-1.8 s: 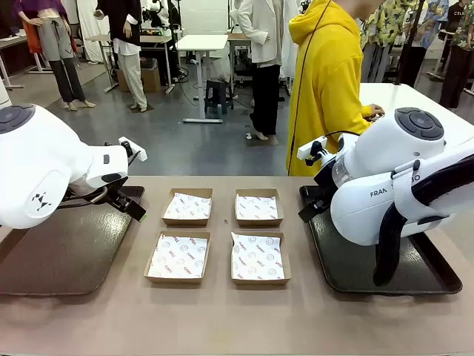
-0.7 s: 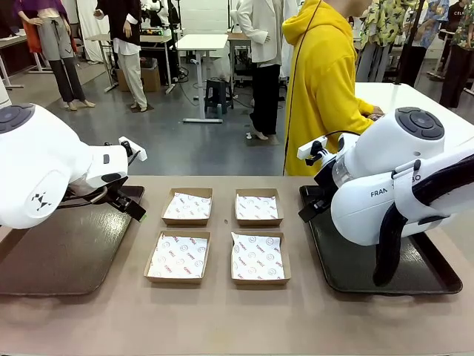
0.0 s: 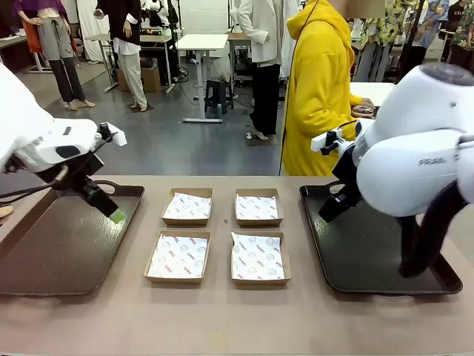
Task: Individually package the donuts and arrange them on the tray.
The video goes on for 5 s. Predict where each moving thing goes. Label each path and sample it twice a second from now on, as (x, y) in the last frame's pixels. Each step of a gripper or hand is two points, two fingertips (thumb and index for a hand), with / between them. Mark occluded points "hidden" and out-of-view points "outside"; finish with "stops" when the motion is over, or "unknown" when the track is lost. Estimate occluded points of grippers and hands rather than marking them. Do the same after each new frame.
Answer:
small black serving tray: (381, 118) (373, 125) (346, 132) (296, 128) (255, 126) (237, 133) (226, 142) (220, 145) (215, 149) (214, 149) (224, 144)
chocolate sprinkled donut: (364, 112) (349, 122) (324, 123) (270, 116) (236, 113) (223, 118) (215, 125) (205, 129) (196, 133) (194, 133) (205, 130)
pink and chocolate donut: (379, 111) (361, 116) (346, 119) (299, 116) (266, 114) (255, 121) (250, 130) (242, 131) (235, 134) (232, 133) (243, 129)
red glazed donut: hidden (376, 128) (345, 132) (282, 128) (237, 123) (216, 129) (202, 138) (195, 143) (189, 149) (188, 150) (199, 145)
yellow glazed donut: hidden (386, 122) (366, 126) (310, 126) (269, 124) (251, 132) (240, 143) (236, 146) (231, 150) (230, 149) (241, 144)
hand on the left: outside (353, 131)/(348, 139) (319, 130)/(314, 135) (257, 121)/(251, 126) (216, 115)/(210, 121) (198, 119)/(193, 125) (186, 127)/(181, 131) (175, 132)/(170, 137) (165, 138)/(161, 144) (163, 140)/(158, 146) (177, 138)/(171, 142)
hand on the right: (368, 105)/(374, 107) (376, 112)/(383, 113) (369, 118)/(376, 122) (325, 122)/(330, 125) (291, 123)/(296, 128) (280, 132)/(286, 138) (275, 144)/(281, 149) (270, 144)/(277, 149) (266, 147)/(272, 151) (264, 145)/(270, 149) (274, 140)/(280, 145)
robot's left gripper: (123, 220)/(104, 202) (82, 229)/(65, 210) (74, 228)/(57, 209) (81, 208)/(68, 207) (42, 172)/(42, 196) outside outside stops
robot's right gripper: (348, 205)/(322, 222) (386, 209)/(357, 229) (388, 210)/(359, 229) (385, 198)/(358, 198) (428, 186)/(422, 160) (468, 234)/(473, 206) (473, 253)/outside stops

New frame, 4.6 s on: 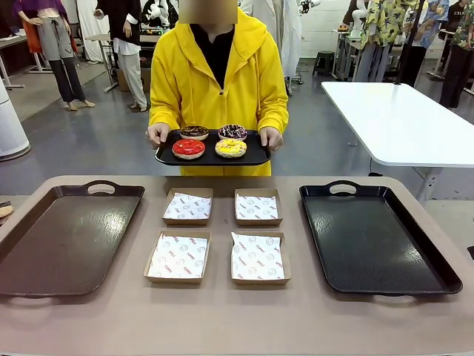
small black serving tray: (214, 148) (227, 142) (232, 140) stops
chocolate sprinkled donut: (194, 133) (207, 129) (213, 127) (218, 125) stops
pink and chocolate donut: (233, 133) (245, 128) (250, 127) stops
red glazed donut: (188, 149) (202, 144) (208, 140) (214, 137) stops
yellow glazed donut: (230, 148) (244, 143) (249, 140) (253, 139) stops
hand on the left: (164, 140)/(159, 145) (181, 137)/(174, 142) (187, 135)/(180, 140) (193, 134)/(186, 139) stops
hand on the right: (264, 144)/(270, 148) (276, 139)/(282, 144) (281, 138)/(286, 143) (284, 136)/(290, 142) (285, 137)/(290, 142) (284, 137)/(289, 142) (282, 137)/(289, 142) stops
robot's right gripper: (473, 255)/outside (473, 255)/outside (473, 255)/outside (415, 194)/(407, 161) (333, 182)/(302, 163) (320, 195)/(287, 183) (320, 194)/(288, 183) (320, 195)/(287, 184) (303, 182)/(272, 176) (285, 184)/(256, 181) (290, 191)/(263, 188)

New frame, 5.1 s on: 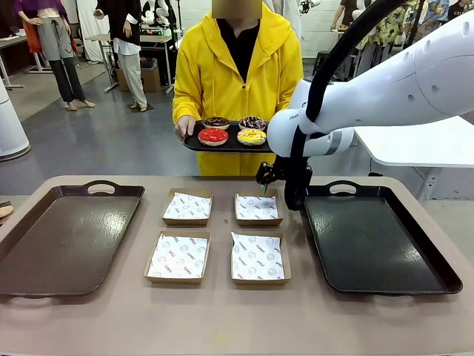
chocolate sprinkled donut: (216, 123) (215, 124) (215, 124) (216, 124) (216, 124) (216, 124) (216, 121) (216, 118) (215, 118) (209, 110) (228, 123)
paper-lined cardboard box: (258, 207) (258, 207) (258, 207) (258, 207) (258, 205) (258, 189) (259, 170) (260, 152) stops
hand on the left: (190, 133)/(184, 139) (189, 134)/(183, 139) (189, 134)/(183, 139) (190, 135)/(184, 139) (190, 135)/(184, 139) (190, 133)/(183, 138) (190, 130)/(183, 136) (194, 122)/(190, 132) (207, 122)/(225, 119) (200, 115)/(221, 112) (217, 129)/(243, 122)
robot's right gripper: (291, 194)/(263, 192) (292, 209)/(264, 208) (279, 210)/(273, 210) (276, 209)/(274, 209) (276, 207)/(276, 207) (278, 195)/(278, 195) (281, 169)/(280, 169) (283, 151)/(282, 151) stops

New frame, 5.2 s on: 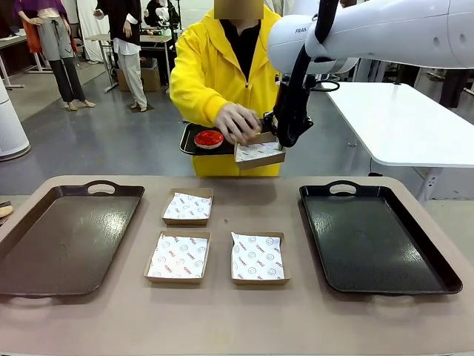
small black serving tray: (230, 138) (232, 138) (227, 139) (221, 140) (214, 141) (216, 141) (229, 139) (235, 138) (238, 136) stops
chocolate sprinkled donut: (241, 134) (256, 150) (258, 150) (283, 161) (324, 178) (331, 185) (330, 183) (330, 183) (331, 185) (329, 190) (327, 192)
pink and chocolate donut: (248, 123) (250, 123) (245, 125) (239, 127) (232, 128) (233, 128) (246, 126) (252, 125) stops
red glazed donut: (209, 139) (210, 140) (206, 141) (199, 141) (190, 142) (192, 142) (205, 139) (212, 137) (214, 136) stops
yellow glazed donut: (247, 138) (248, 138) (244, 139) (238, 140) (230, 141) (233, 141) (245, 139) (251, 138) (253, 136) stops
paper-lined cardboard box: (259, 151) (259, 152) (259, 153) (286, 162) (330, 177) (336, 185) (336, 183) (336, 183) (336, 185) (335, 190) (333, 192)
hand on the left: (231, 141)/(259, 131) (244, 156)/(275, 149) (190, 131)/(188, 142) (174, 133)/(169, 143) (167, 137)/(161, 141) (170, 136)/(163, 141) (185, 131)/(176, 138) (192, 130)/(183, 136) (195, 129)/(185, 135) stops
hand on the right: (275, 131)/(281, 136) (276, 131)/(281, 136) (273, 132)/(279, 138) (268, 134)/(274, 139) (261, 136)/(268, 141) (263, 137)/(270, 141) (276, 136)/(282, 140) (283, 134)/(288, 139) (284, 134)/(290, 139) (284, 131)/(290, 137) (284, 128)/(290, 136)
robot's left gripper: outside outside outside outside (26, 157)/(16, 188) (119, 177)/(87, 191) (132, 177)/(99, 185) (131, 175)/(98, 184) (135, 168)/(103, 176) (159, 157)/(125, 161) (173, 168)/(140, 167)
robot's right gripper: (282, 149)/(281, 149) (282, 150)/(281, 150) (282, 150)/(281, 150) (298, 153)/(297, 153) (348, 173)/(348, 173) (356, 184)/(356, 183) (356, 183)/(355, 183) (356, 183)/(355, 183) (356, 184)/(355, 183) (354, 190)/(353, 190) (352, 192)/(351, 191)

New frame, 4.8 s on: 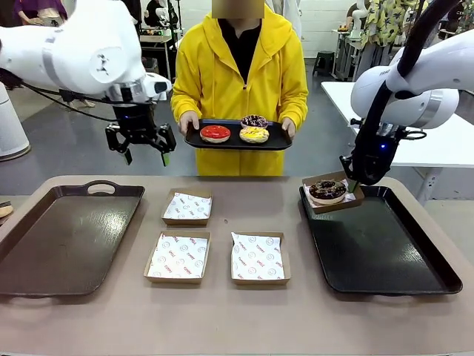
robot's left gripper: (164, 164)/(131, 163) (181, 175)/(149, 175) (181, 178)/(150, 178) (181, 179)/(150, 179) (183, 192)/(153, 192) (186, 198)/(157, 198) (186, 201)/(157, 200) (184, 205)/(156, 205) (184, 206)/(155, 205) (184, 206)/(156, 204) (174, 205)/(169, 205)

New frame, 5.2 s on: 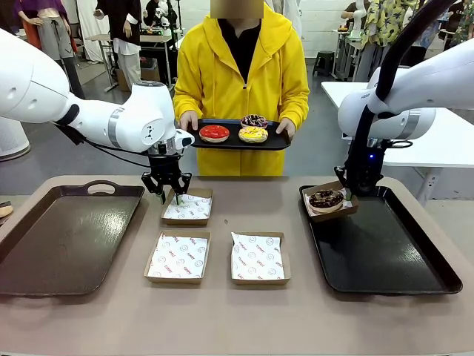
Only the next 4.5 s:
pink and chocolate donut: (254, 122) (254, 121) (255, 121) (254, 119) (254, 118) (252, 119) (251, 120) (244, 112) (219, 114) (196, 133)
paper-lined cardboard box: (188, 207) (188, 207) (188, 208) (188, 208) (183, 200) (171, 165) (176, 156) stops
hand on the left: (196, 128)/(185, 133) (196, 128)/(186, 133) (197, 128)/(186, 133) (196, 125)/(184, 130) (188, 110)/(178, 114) (232, 103)/(247, 97) (248, 120)/(262, 118) (242, 115)/(259, 112) (209, 114)/(232, 112) (179, 132)/(207, 132)
robot's left gripper: (178, 204)/(165, 203) (173, 204)/(171, 204) (172, 203)/(172, 203) (172, 203)/(172, 203) (166, 191)/(165, 191) (153, 157)/(152, 157) (156, 148)/(155, 148) stops
robot's right gripper: (350, 199)/(349, 199) (363, 198)/(338, 196) (363, 199)/(338, 196) (366, 198)/(335, 195) (371, 198)/(343, 190) (423, 194)/(412, 170) (457, 195)/(464, 163) (465, 204)/outside stops

